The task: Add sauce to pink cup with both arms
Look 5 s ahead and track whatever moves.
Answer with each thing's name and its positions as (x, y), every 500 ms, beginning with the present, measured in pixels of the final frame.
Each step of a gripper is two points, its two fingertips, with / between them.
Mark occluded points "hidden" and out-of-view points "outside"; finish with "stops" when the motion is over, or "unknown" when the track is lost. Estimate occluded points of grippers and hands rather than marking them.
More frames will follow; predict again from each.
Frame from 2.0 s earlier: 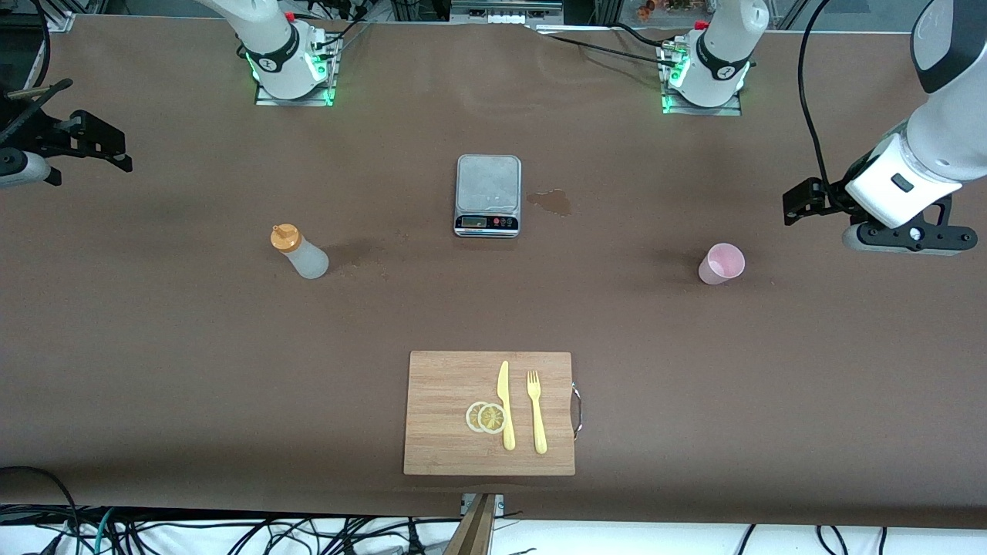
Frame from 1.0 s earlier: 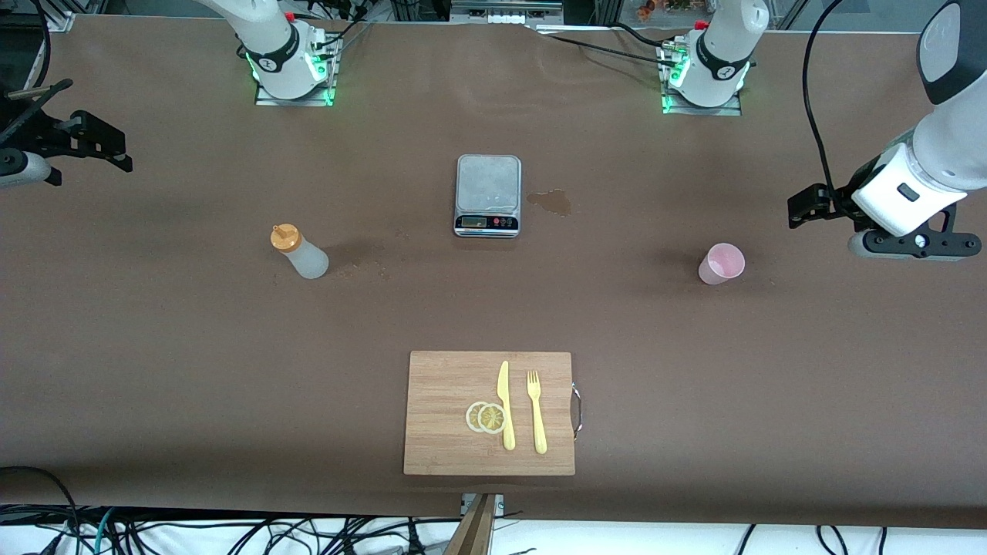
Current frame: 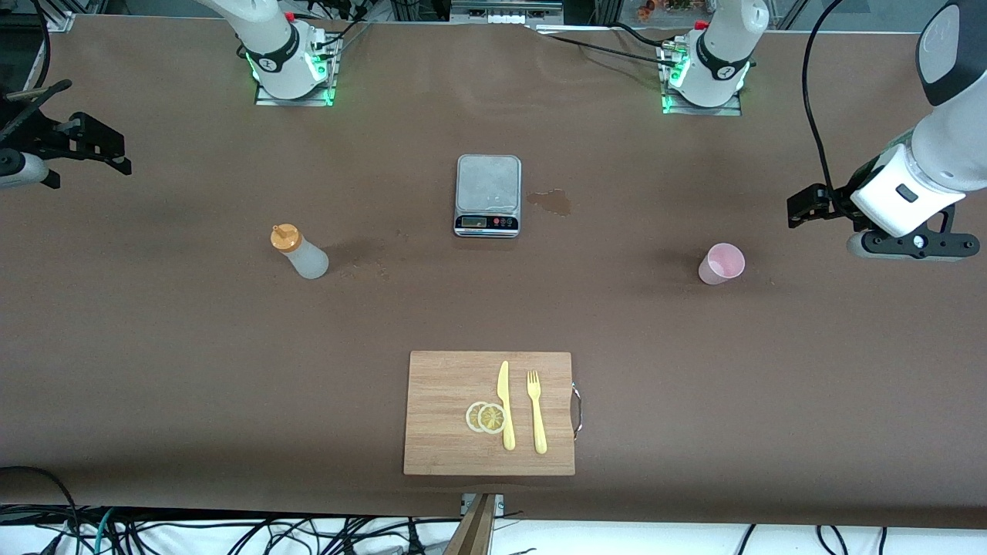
pink cup: (722, 264) (722, 264) (722, 264) (722, 264) (722, 264) (722, 264) (722, 264) (721, 264) (697, 253) (611, 216) (516, 182)
robot's left gripper: (792, 221)/(851, 224) (791, 221)/(850, 224) (791, 221)/(850, 224) (789, 222)/(847, 227) (769, 245)/(823, 251) (736, 262)/(782, 268) (726, 257)/(764, 262) (732, 259)/(740, 261) (726, 262)/(728, 262) (621, 213)/(623, 213) (520, 177)/(521, 177)

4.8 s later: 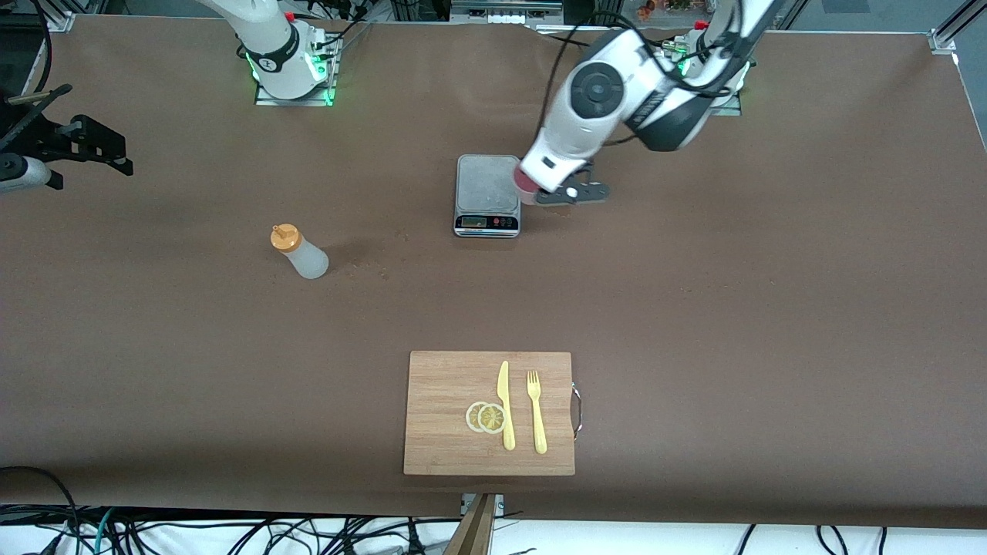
pink cup: (527, 182) (494, 182) stops
robot's left gripper: (545, 177)/(547, 177) (503, 179)/(506, 178) (506, 180)/(541, 175) (604, 193)/(657, 190) (732, 210)/(789, 217) (773, 207)/(832, 214) (772, 206)/(830, 213) (772, 205)/(830, 212) (770, 205)/(828, 212) (763, 204)/(822, 211) (758, 201)/(816, 208)
robot's right gripper: (63, 183)/(128, 170) (96, 182)/(156, 160) (126, 193)/(177, 161) (179, 231)/(206, 185) (217, 263)/(219, 215) (261, 262)/(254, 220) (279, 265)/(274, 228) (293, 266)/(288, 230) (314, 265)/(308, 229) (321, 261)/(313, 225) (324, 249)/(321, 232)

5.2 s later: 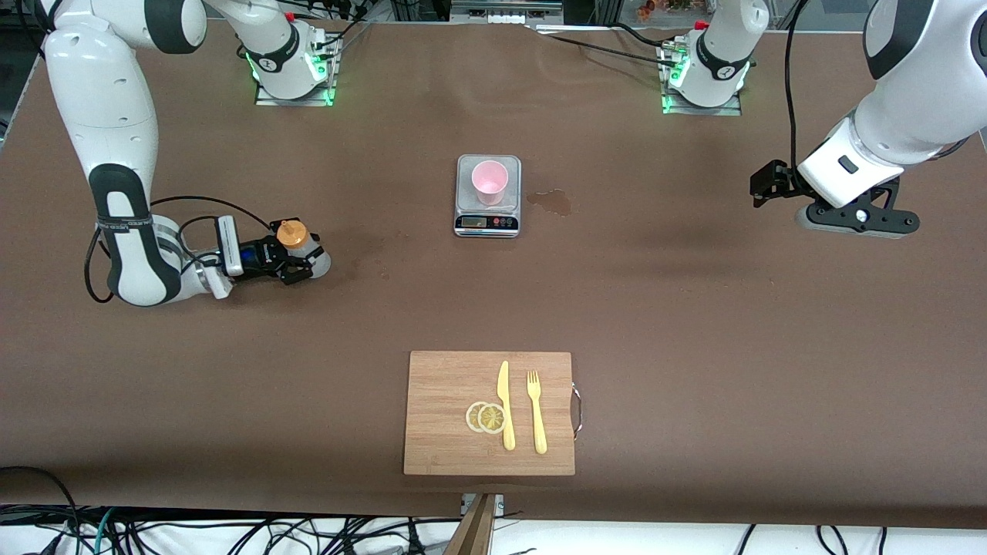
sauce bottle with orange cap: (305, 250) (296, 246) (336, 236) hidden hidden hidden hidden hidden hidden hidden hidden
robot's right gripper: (327, 248)/(324, 235) (323, 257)/(319, 243) (351, 246)/(347, 232) (376, 219)/(374, 206) (409, 186)/(409, 175) (415, 175)/(416, 165) (412, 178)/(412, 169) (415, 186)/(416, 177) stops

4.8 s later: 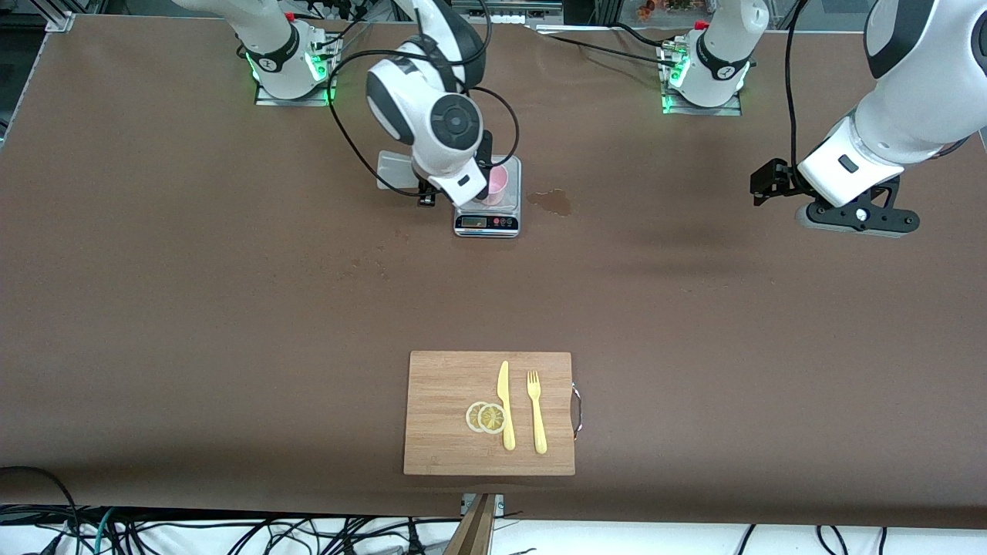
sauce bottle with orange cap: hidden (424, 176) (354, 194) (285, 214) (264, 237) (274, 247) (295, 247) (308, 247) (316, 247) stops
robot's right gripper: (423, 186)/(424, 177) (414, 181)/(415, 171) (373, 200)/(372, 188) (312, 226)/(309, 215) (284, 240)/(282, 231) (299, 243)/(297, 234) (318, 245)/(316, 237) (334, 244)/(330, 230) (328, 265)/(319, 228) (287, 263)/(275, 226) (212, 254)/(200, 211)

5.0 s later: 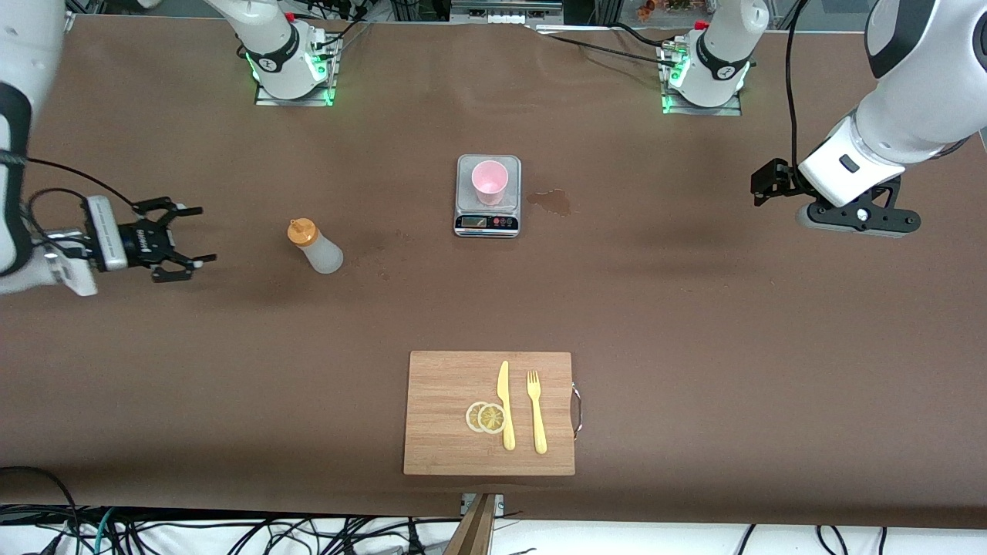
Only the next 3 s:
robot's right gripper: (217, 255)/(204, 212) (139, 243)/(145, 191) (101, 213)/(133, 168) (78, 196)/(130, 166) (63, 191)/(122, 168) (54, 189)/(114, 172) (62, 188)/(122, 174)

